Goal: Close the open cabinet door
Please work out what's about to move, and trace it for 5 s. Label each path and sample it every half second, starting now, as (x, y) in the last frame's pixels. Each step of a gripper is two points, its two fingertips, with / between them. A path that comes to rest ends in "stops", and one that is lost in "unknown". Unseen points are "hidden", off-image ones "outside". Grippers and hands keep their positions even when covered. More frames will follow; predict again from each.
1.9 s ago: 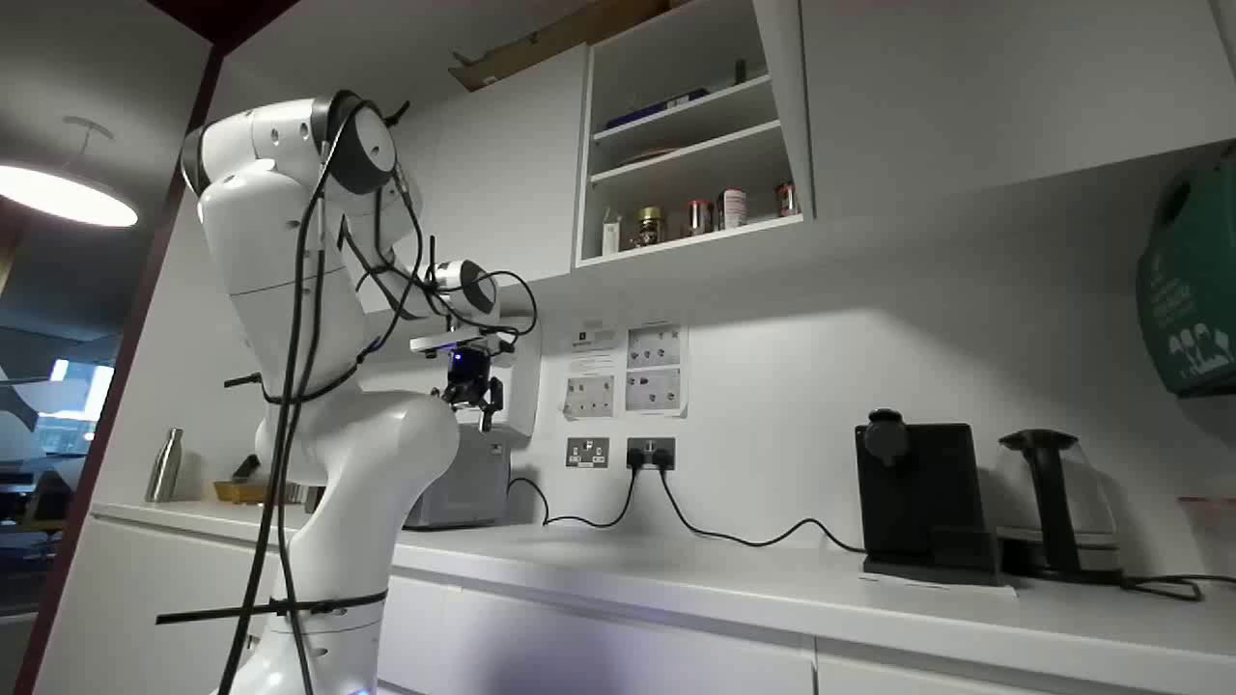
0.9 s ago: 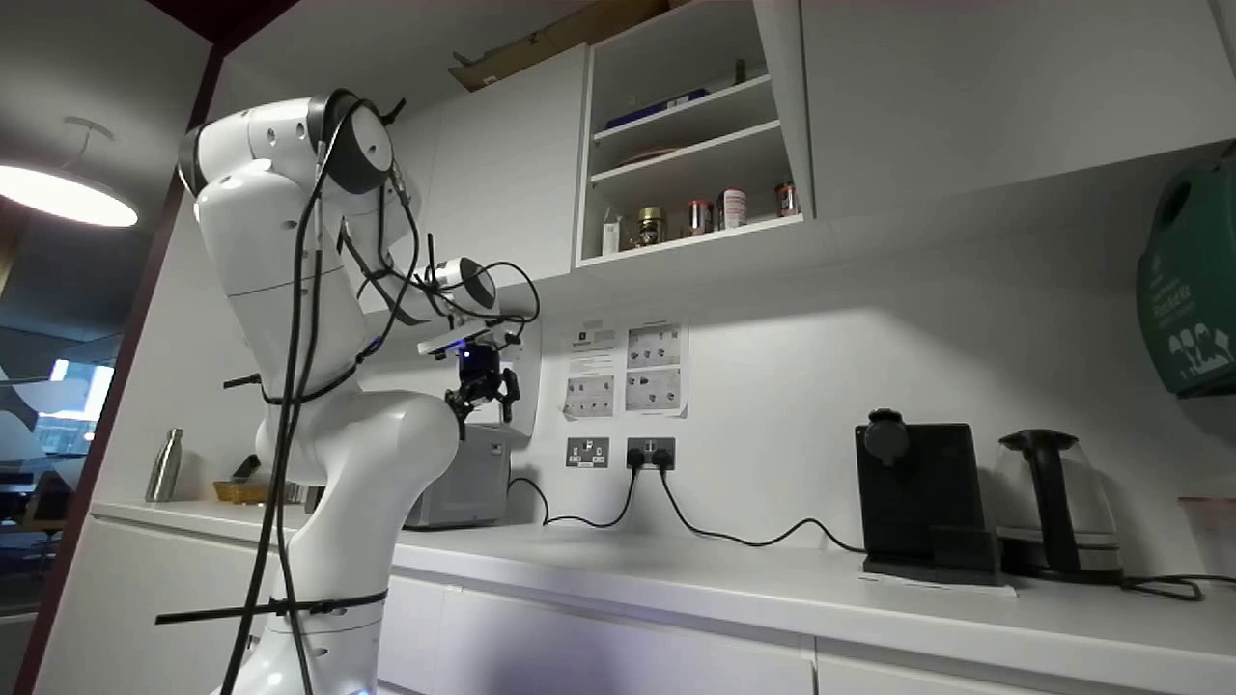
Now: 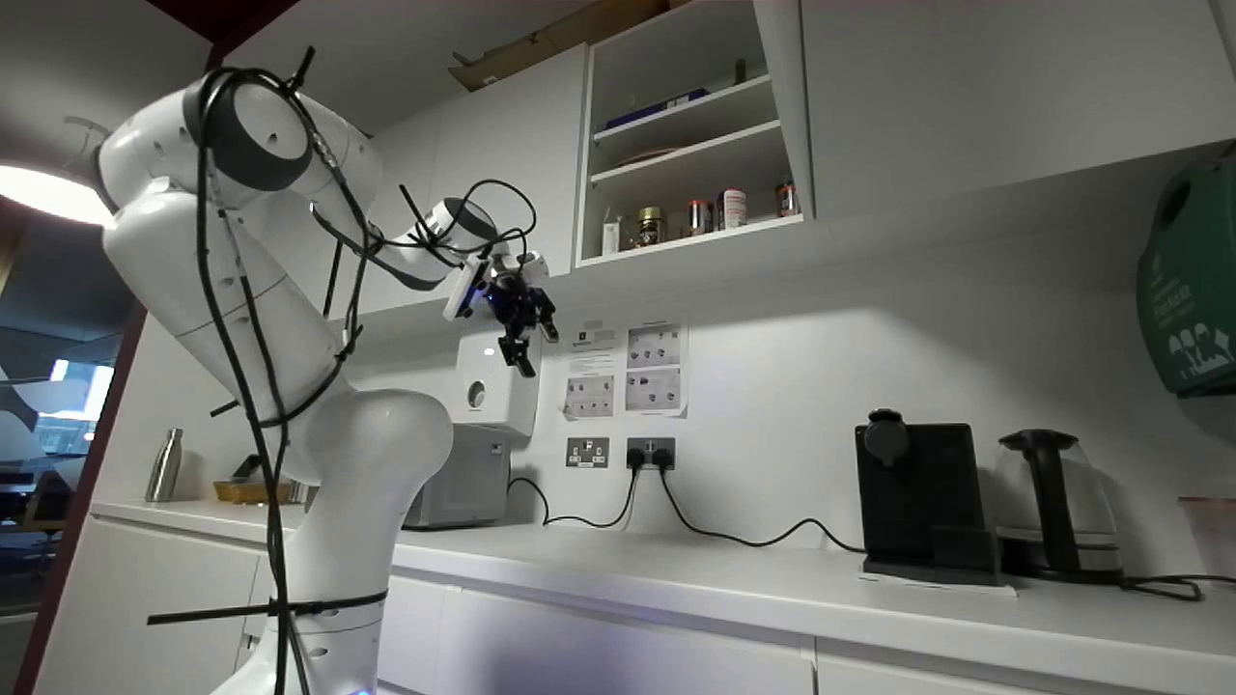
gripper: (556, 344)/(533, 377) (557, 300)/(544, 330) (567, 287)/(557, 303) (572, 278)/(564, 287) (576, 275)/(568, 285) (624, 220)/(623, 227) (645, 169)/(648, 171) (660, 127)/(675, 120) (673, 62)/(685, 67) (684, 7)/(693, 41) outside/(703, 13)

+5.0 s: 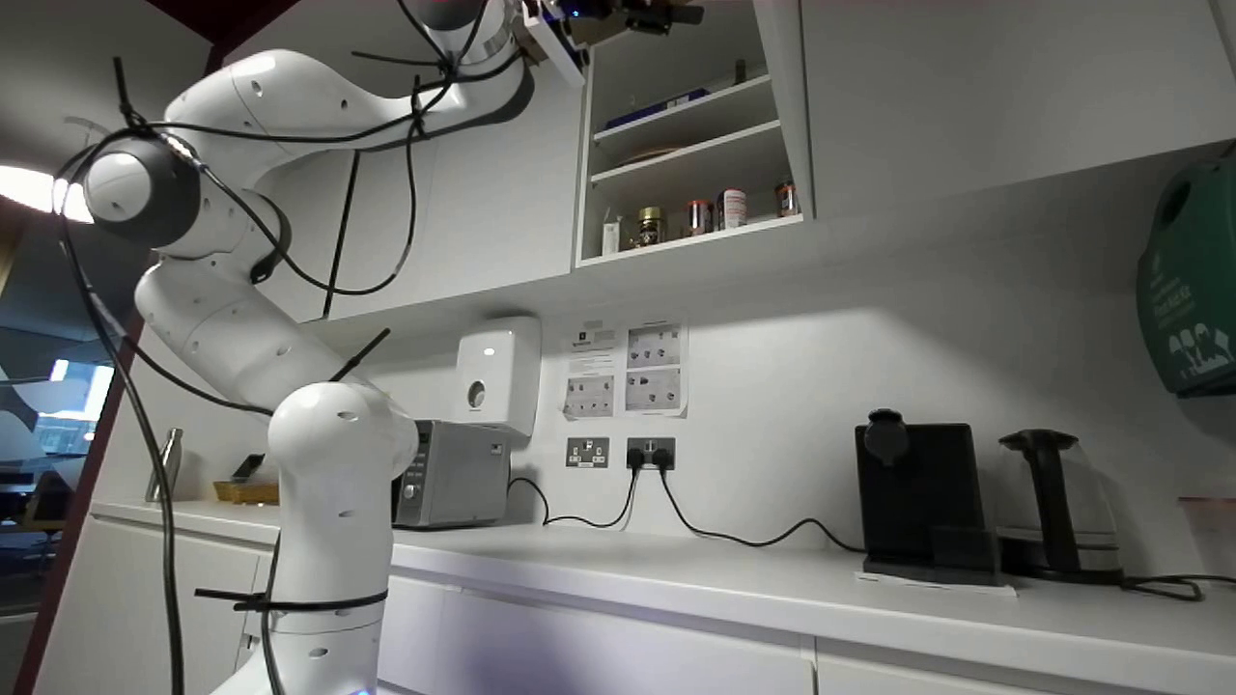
white cabinet door: (784, 69) (784, 69) (784, 69) (784, 69) (784, 69) (784, 69) (784, 69) (784, 69) (785, 69) (780, 70) (758, 71)
gripper: outside/(703, 13) outside outside/(721, 18) outside/(721, 2) outside outside outside outside outside outside outside/(681, 30)

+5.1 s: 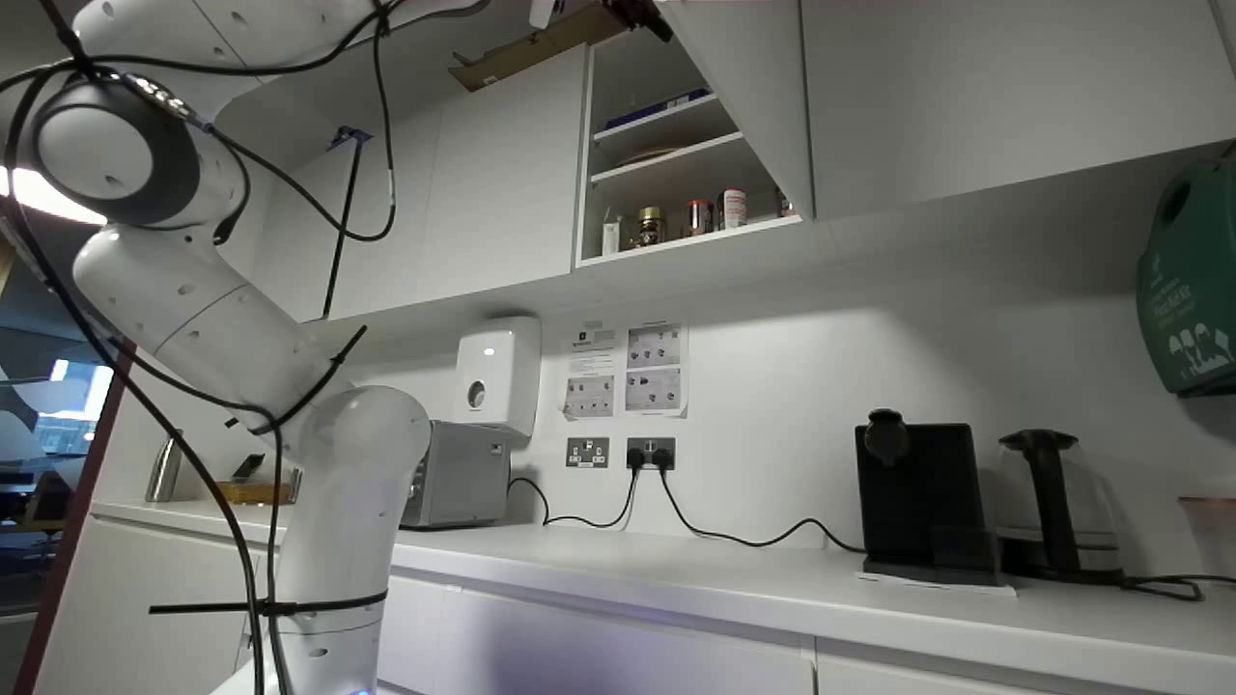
white cabinet door: (755, 71) (738, 72) (720, 73) (707, 78) (694, 82) (681, 90) (672, 98) (669, 106) stops
gripper: outside/(674, 37) (669, 21)/(636, 53) (642, 39)/(610, 70) (617, 59)/(587, 91) (589, 89)/(561, 120) (567, 120)/(540, 149) (558, 184)/(526, 202) (576, 228)/(542, 241) (592, 224)/(558, 236) (594, 189)/(560, 202) (571, 199)/(537, 207)

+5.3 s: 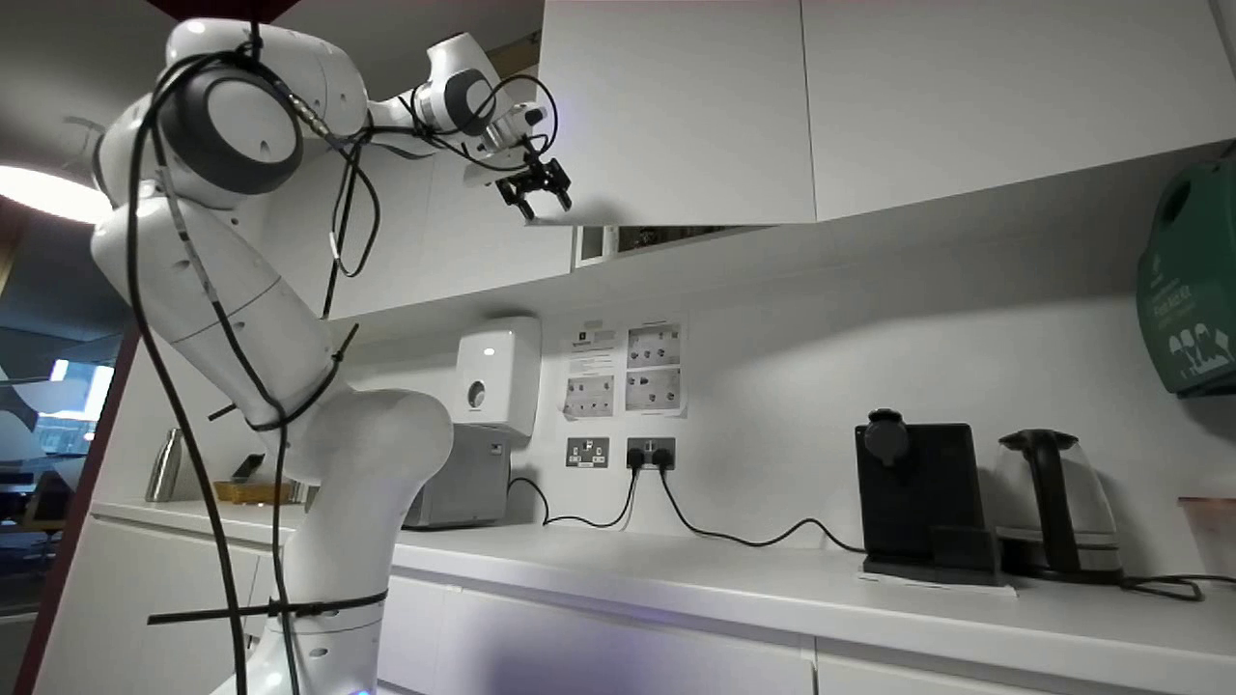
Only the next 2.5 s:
gripper: (570, 209)/(535, 217) (580, 226)/(547, 234) (596, 207)/(564, 217) (619, 234)/(590, 245) (619, 247)/(589, 257) (635, 246)/(607, 263)

